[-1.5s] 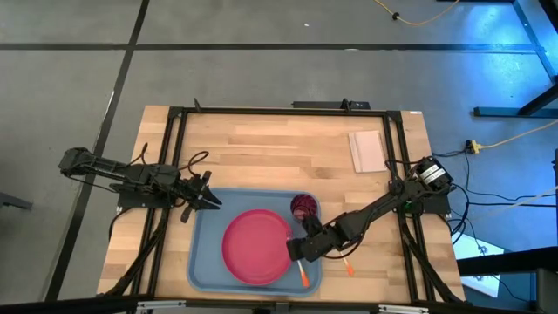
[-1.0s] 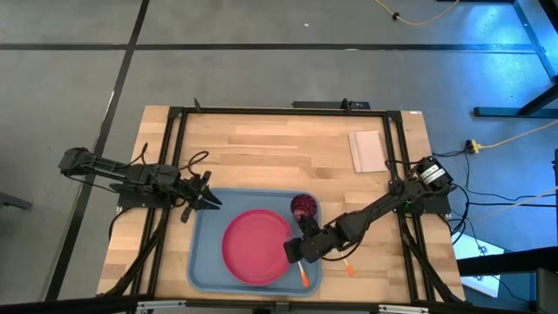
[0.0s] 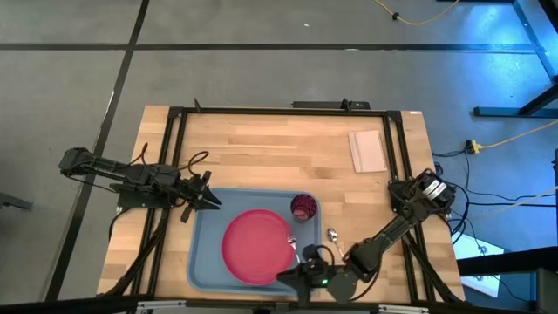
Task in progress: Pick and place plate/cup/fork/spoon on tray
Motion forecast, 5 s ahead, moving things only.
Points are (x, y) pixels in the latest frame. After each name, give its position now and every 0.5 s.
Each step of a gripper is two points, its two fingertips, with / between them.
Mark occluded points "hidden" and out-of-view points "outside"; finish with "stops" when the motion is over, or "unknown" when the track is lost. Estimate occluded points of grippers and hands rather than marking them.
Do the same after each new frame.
robot's right gripper: (275, 278)/(276, 277) (278, 263)/(281, 262) (277, 251)/(279, 251) (285, 250)/(286, 250) (286, 249)/(288, 249) (292, 243)/(293, 243) (301, 251)/(302, 251) (308, 251)/(309, 251) (301, 247)/(302, 247) (294, 246)/(295, 246) (316, 249)/(318, 248)

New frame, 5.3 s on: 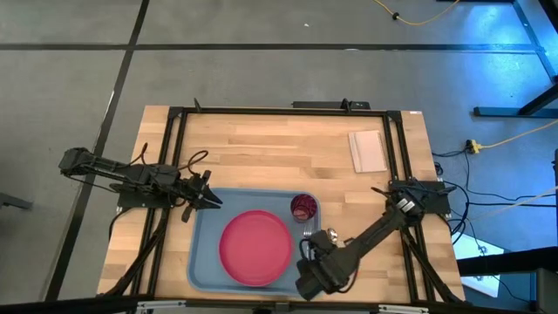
pink plate: (255, 248) (255, 248) (255, 248) (255, 248) (255, 248) (255, 248) (255, 248) (255, 248) (251, 248) (242, 248) (242, 248)
purple translucent cup: (303, 208) (303, 208) (302, 207) (297, 207) (292, 207) stops
robot's right gripper: (327, 255)/(328, 255) (347, 229)/(349, 228) (325, 213)/(326, 213) (306, 210)/(307, 209) (309, 214)/(310, 213) (307, 244)/(308, 243) (283, 272)/(284, 271) (302, 259)/(303, 258) (292, 251)/(293, 251) (292, 254)/(293, 253) (335, 249)/(336, 249)

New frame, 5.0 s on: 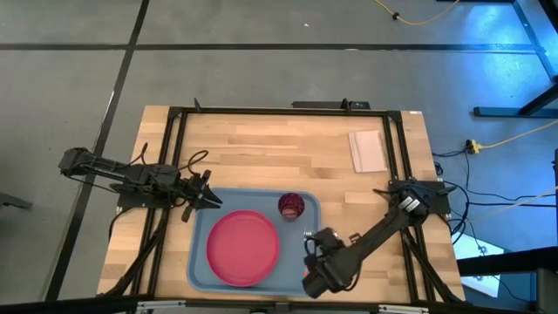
robot's right gripper: (335, 249)/(336, 249) (348, 242)/(349, 241) (342, 251)/(343, 250) (335, 254)/(336, 254) (334, 250)/(335, 249) (334, 245)/(338, 243) (334, 250)/(341, 247) (337, 254)/(344, 251) (337, 252)/(344, 249) (339, 251)/(346, 248) (345, 245)/(350, 243)

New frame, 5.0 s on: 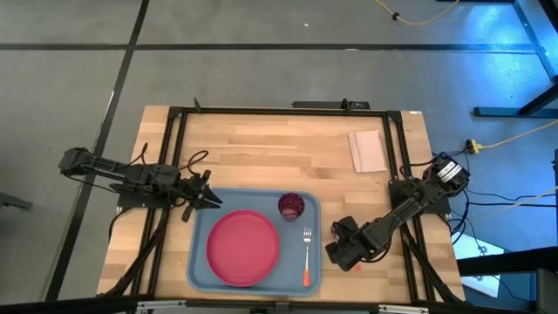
orange-handled spoon: (345, 249) (346, 248) hidden hidden hidden (292, 257) stops
robot's right gripper: (345, 245)/(350, 243) (345, 245)/(349, 243) (346, 242)/(346, 241) (326, 245)/(326, 244) (304, 257)/(304, 257) (291, 257)/(292, 257) (293, 256)/(297, 256) (289, 255)/(293, 255) (286, 246)/(290, 245) (287, 246)/(290, 246) (293, 246)/(295, 246)

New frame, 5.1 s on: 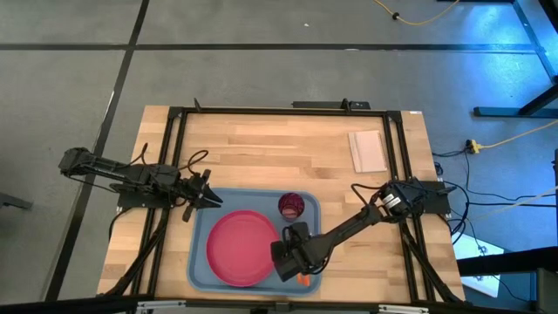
robot's right gripper: (293, 246)/(295, 246) (293, 245)/(296, 245) (299, 259)/(301, 259) (301, 264)/(301, 264) (299, 266)/(300, 266) (297, 268)/(297, 268) (296, 268)/(297, 268) (296, 269)/(297, 269) (296, 280)/(297, 280) stops

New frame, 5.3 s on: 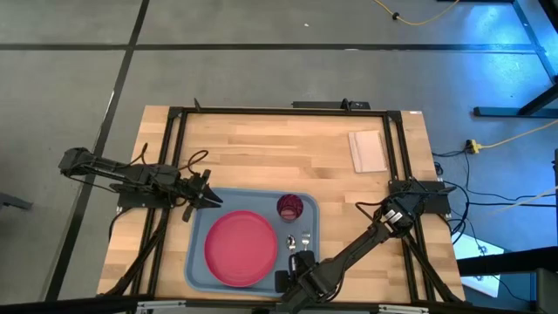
robot's right gripper: (298, 280)/(299, 280) (299, 280)/(299, 280) (295, 278)/(296, 278) (293, 277)/(294, 277) (297, 280)/(298, 280) (295, 281)/(296, 281) (297, 277)/(298, 277) (296, 267)/(297, 267) (289, 253)/(290, 253) stops

